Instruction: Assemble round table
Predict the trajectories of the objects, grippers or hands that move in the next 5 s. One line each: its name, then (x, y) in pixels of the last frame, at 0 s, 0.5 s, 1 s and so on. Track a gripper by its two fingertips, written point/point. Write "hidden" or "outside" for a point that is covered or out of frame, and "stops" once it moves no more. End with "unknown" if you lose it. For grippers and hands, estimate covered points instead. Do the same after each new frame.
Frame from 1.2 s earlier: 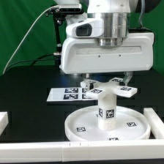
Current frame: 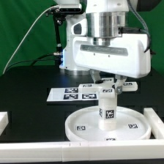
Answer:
gripper: (100, 88)/(115, 92) (103, 88)/(112, 92) (102, 80)/(122, 84) (96, 80)/(125, 78) (95, 82)/(122, 78) (93, 84)/(119, 81) (95, 89)/(121, 85) (99, 88)/(117, 87) (98, 87)/(117, 88) (100, 86)/(115, 89) (103, 86)/(113, 90)

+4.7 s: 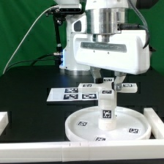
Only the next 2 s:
gripper: (101, 86)/(114, 89) (104, 85)/(112, 90) (108, 85)/(108, 90) (110, 85)/(106, 91) (114, 68)/(112, 73)

